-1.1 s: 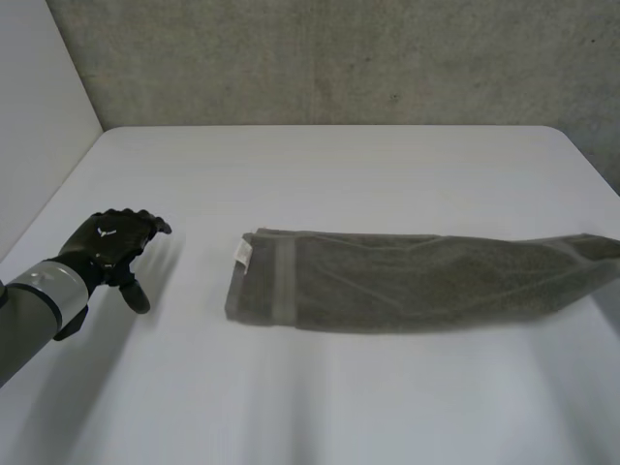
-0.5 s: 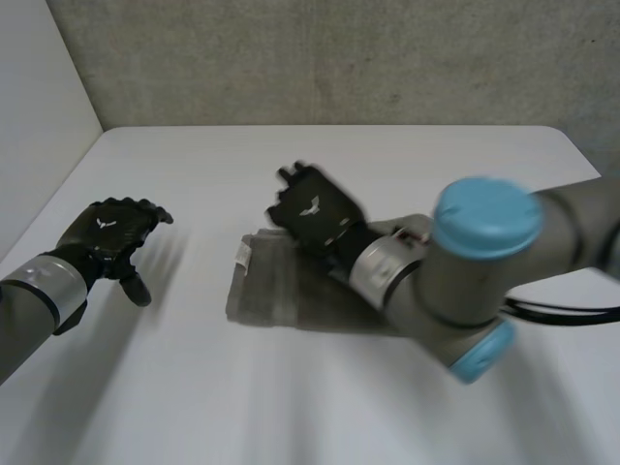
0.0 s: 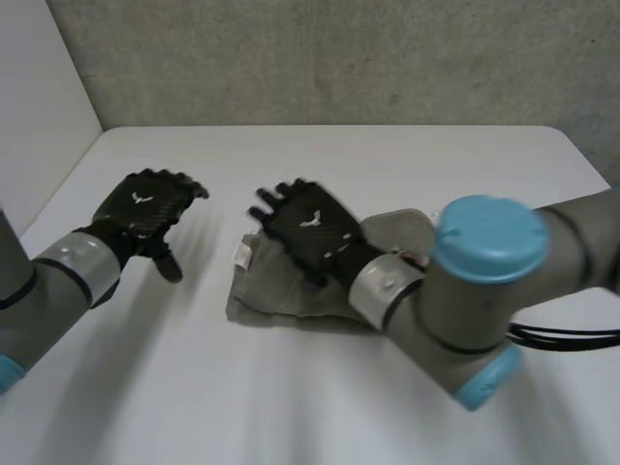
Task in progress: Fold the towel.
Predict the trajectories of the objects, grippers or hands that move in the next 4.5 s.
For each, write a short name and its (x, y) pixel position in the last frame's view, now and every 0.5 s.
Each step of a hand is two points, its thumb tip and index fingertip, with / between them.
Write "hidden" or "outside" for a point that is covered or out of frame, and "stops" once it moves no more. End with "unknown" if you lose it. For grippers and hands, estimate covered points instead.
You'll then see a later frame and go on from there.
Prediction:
grey towel: (337, 275) (339, 277) (340, 277) (339, 277) (338, 276) (336, 277) (337, 287) (337, 297) stops
left robot hand: (176, 278)/(206, 195) (236, 311)/(272, 235) (254, 320)/(286, 262) (244, 316)/(266, 275) (229, 320)/(252, 268) (223, 331)/(253, 249) (220, 303)/(246, 218) (218, 275)/(238, 186) (258, 295)/(274, 211) (299, 322)/(312, 242)
right robot hand: (311, 286)/(250, 212) (409, 336)/(361, 256) (444, 356)/(404, 280) (438, 356)/(403, 287) (440, 346)/(408, 287) (425, 322)/(406, 295) (373, 340)/(349, 312) (321, 357)/(291, 329) (348, 341)/(318, 285) (386, 321)/(356, 238)

